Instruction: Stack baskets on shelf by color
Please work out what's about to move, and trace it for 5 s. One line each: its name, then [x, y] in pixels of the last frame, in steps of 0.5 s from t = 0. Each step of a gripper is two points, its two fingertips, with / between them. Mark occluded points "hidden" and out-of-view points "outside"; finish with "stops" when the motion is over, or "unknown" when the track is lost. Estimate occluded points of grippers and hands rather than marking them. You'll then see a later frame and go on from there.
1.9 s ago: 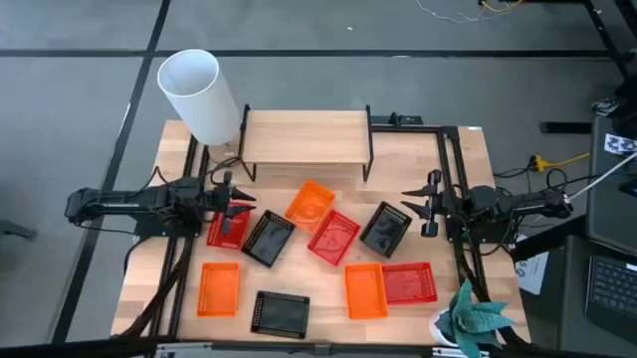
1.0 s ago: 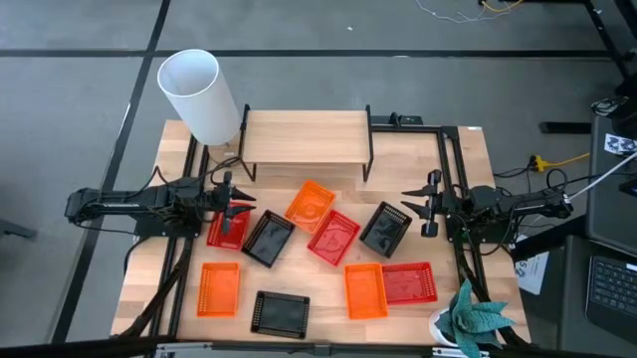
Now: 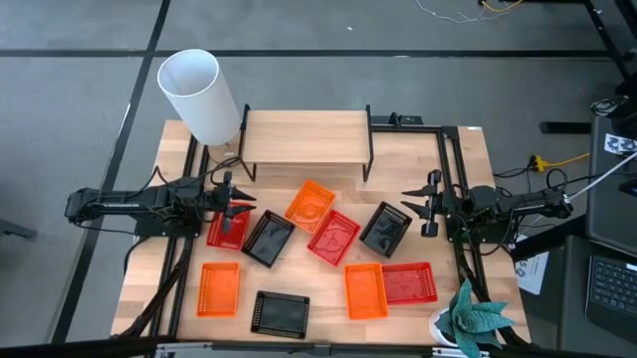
robot's left gripper: [257, 200]/[257, 206] [256, 193]/[257, 200] [257, 198]/[257, 204] [257, 194]/[258, 200] [256, 193]/[256, 199] [256, 215]/[255, 222] [244, 247]/[242, 254] [236, 245]/[234, 252] [236, 246]/[234, 252] [233, 246]/[232, 251] [219, 245]/[219, 245]
robot's right gripper: [401, 202]/[402, 193] [402, 210]/[401, 203] [399, 205]/[398, 198] [386, 201]/[386, 193] [395, 221]/[395, 214] [397, 223]/[396, 216] [396, 221]/[395, 213] stops

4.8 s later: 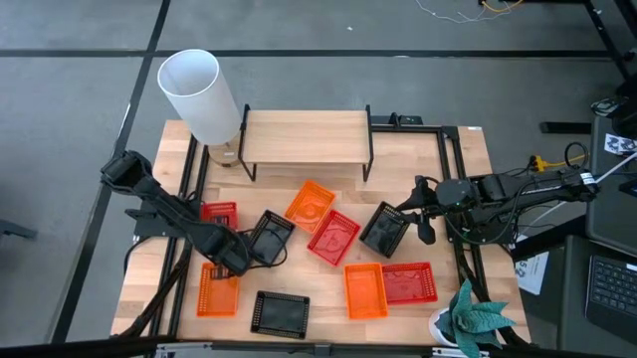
red plastic basket: [219, 226] [253, 200] [271, 168] [266, 127] stops
black plastic basket: [385, 229] [385, 229] [385, 229] [385, 229] [385, 229] [385, 229] [385, 229] [385, 229] [385, 229] [385, 219] [386, 195]
robot's left gripper: [225, 249]/[225, 249] [242, 243]/[242, 243] [286, 187]/[286, 187] [273, 150]/[273, 150] [274, 152]/[274, 153] [274, 144]/[274, 150] [268, 153]/[268, 159] [261, 202]/[261, 208] [262, 200]/[262, 205] [263, 194]/[262, 200] [264, 193]/[264, 199]
robot's right gripper: [394, 218]/[394, 211] [394, 218]/[394, 211] [394, 218]/[394, 211] [394, 218]/[394, 211] [394, 220]/[394, 212] [394, 220]/[394, 212] [394, 220]/[394, 212] [387, 240]/[387, 234] [371, 252]/[372, 244] [373, 252]/[376, 245] [388, 227]/[388, 227]

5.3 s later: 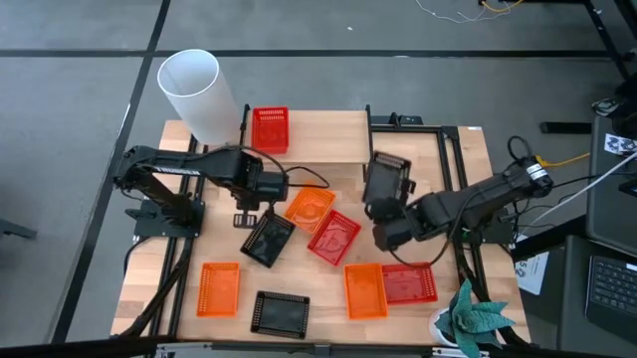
black plastic basket: [386, 181] [373, 158] [359, 136] [354, 132] stops
robot's left gripper: [254, 194]/[253, 200] [256, 198]/[256, 204] [271, 203]/[271, 209] [273, 203]/[273, 208] [274, 203]/[274, 208] [274, 203]/[274, 208] [275, 204]/[275, 210] [303, 219]/[302, 225] [306, 228]/[304, 234] [309, 224]/[308, 229] [307, 217]/[306, 222]
robot's right gripper: [379, 205]/[379, 205] [364, 160]/[364, 160] [356, 152]/[356, 151] [351, 156]/[351, 156] [348, 154]/[348, 152] [347, 157]/[348, 151] [356, 159]/[358, 152] [390, 201]/[389, 193] [417, 195]/[417, 187] [420, 194]/[420, 186] [422, 195]/[422, 187]

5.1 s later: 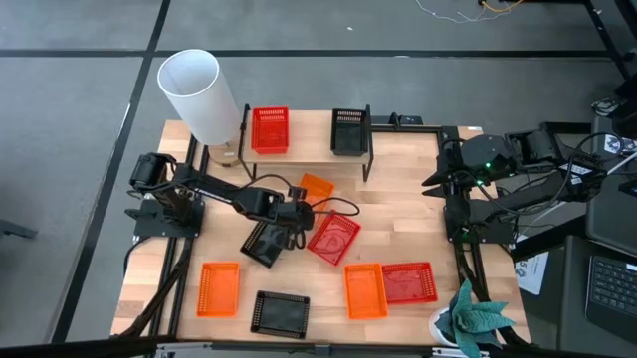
orange plastic basket: [311, 199] [309, 201] [308, 201] [307, 170] [307, 139] [310, 128] [311, 132] stops
robot's left gripper: [307, 217]/[306, 222] [305, 220]/[304, 225] [307, 226]/[307, 226] [311, 210]/[311, 210] [311, 156]/[311, 156] [314, 152]/[314, 152] [316, 155]/[316, 155] [315, 152]/[315, 154] [315, 149]/[315, 153] [312, 160]/[312, 164] [279, 217]/[278, 222]

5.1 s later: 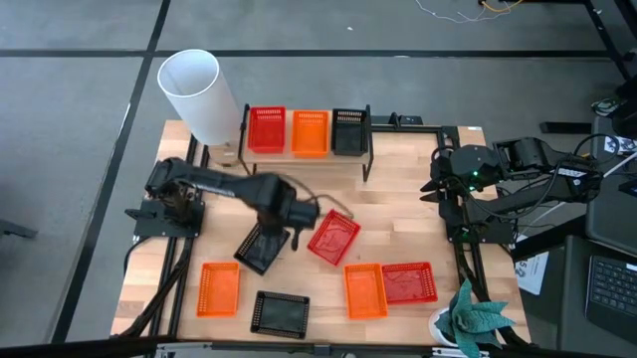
black plastic basket: [262, 246] [262, 246] [262, 246] [262, 246] [262, 246] [275, 244] [295, 240] stops
robot's left gripper: [273, 225]/[272, 230] [247, 256]/[246, 261] [241, 279]/[240, 284] [255, 269]/[253, 274] [250, 257]/[249, 261] [279, 243]/[278, 247] [315, 209]/[315, 213] [273, 208]/[273, 213] [238, 213]/[238, 218] [246, 224]/[246, 229] [252, 230]/[251, 234]
robot's right gripper: [420, 200]/[421, 192] [419, 199]/[420, 192] [385, 238]/[383, 231] [384, 249]/[382, 241] [388, 257]/[386, 249] [390, 260]/[387, 252] [390, 260]/[388, 252] [355, 268]/[352, 260] [306, 274]/[305, 266] [293, 275]/[292, 267] [294, 268]/[294, 260]

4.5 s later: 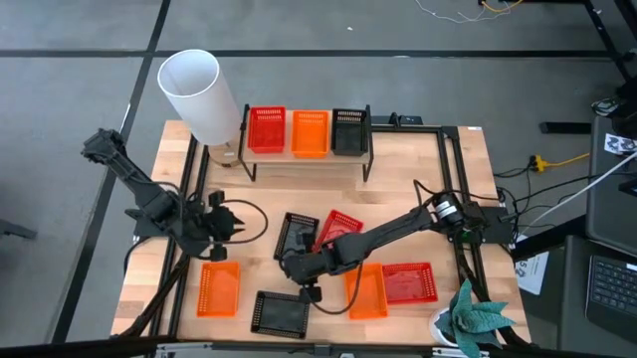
black plastic basket: [296, 240] [296, 240] [294, 240] [288, 241] [297, 221] [327, 169] [345, 134] [357, 118] [364, 115] [355, 121] [352, 127]
robot's left gripper: [246, 224]/[246, 229] [252, 230]/[251, 234] [254, 241]/[253, 244] [254, 242]/[254, 245] [260, 231]/[260, 234] [264, 224]/[264, 225] [258, 221]/[258, 221] [253, 227]/[253, 227] stops
robot's right gripper: [293, 275]/[292, 267] [294, 268]/[294, 260] [295, 265]/[295, 257] [296, 260]/[296, 260] [291, 270]/[291, 270] [329, 200]/[329, 200] [350, 151]/[350, 151] [356, 141]/[356, 141] [365, 139]/[365, 139] [354, 145]/[354, 145] [354, 147]/[354, 145]

